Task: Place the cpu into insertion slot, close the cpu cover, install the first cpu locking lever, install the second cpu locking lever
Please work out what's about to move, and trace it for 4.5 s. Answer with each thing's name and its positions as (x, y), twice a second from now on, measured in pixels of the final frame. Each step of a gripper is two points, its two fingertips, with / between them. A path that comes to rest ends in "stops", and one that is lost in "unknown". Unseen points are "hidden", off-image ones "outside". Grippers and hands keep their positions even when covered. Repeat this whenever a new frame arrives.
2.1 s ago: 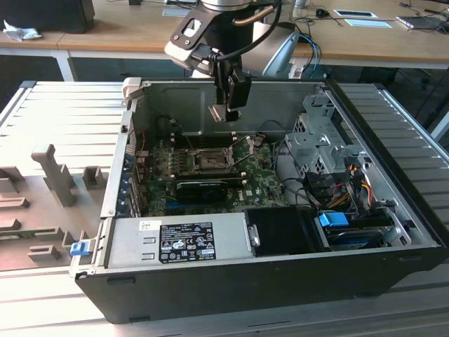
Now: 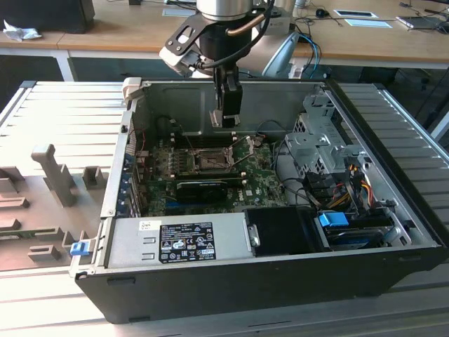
silver CPU chip: (224, 118) (224, 119) (224, 121) (224, 122) (224, 123) (224, 125) (224, 126) stops
gripper: (228, 127)/(224, 113) (228, 129)/(224, 114) (228, 130)/(224, 115) (227, 131)/(224, 116) (227, 133)/(224, 118) (227, 134)/(224, 119) (227, 135)/(224, 120) stops

